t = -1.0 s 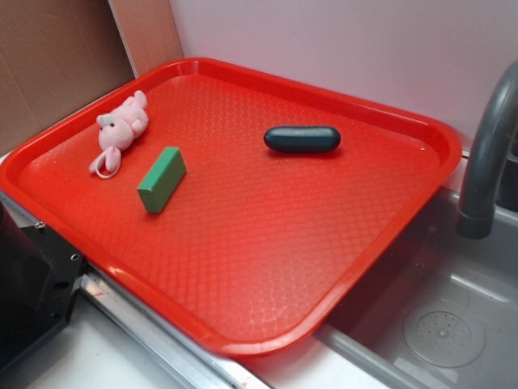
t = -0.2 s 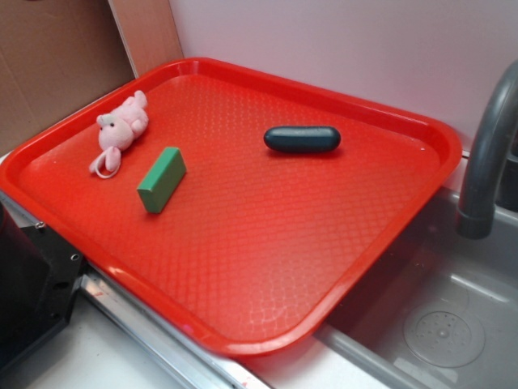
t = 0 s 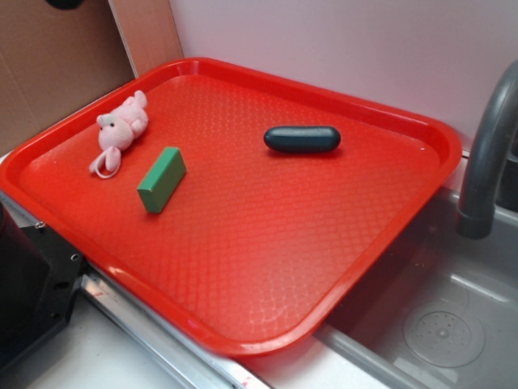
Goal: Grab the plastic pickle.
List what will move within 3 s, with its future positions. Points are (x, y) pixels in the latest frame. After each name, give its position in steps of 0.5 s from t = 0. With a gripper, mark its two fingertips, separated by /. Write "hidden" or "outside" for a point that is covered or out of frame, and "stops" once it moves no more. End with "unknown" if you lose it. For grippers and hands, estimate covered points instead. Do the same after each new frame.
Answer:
dark green plastic pickle: (302, 139) (302, 139) (302, 137) (301, 132) (301, 127) (284, 135) (220, 69)
robot's right gripper: outside (179, 1)/(189, 29) (252, 54)/(270, 85) (301, 110)/(315, 139) (318, 126)/(327, 152) (309, 133)/(317, 152) (240, 63)/(255, 79)

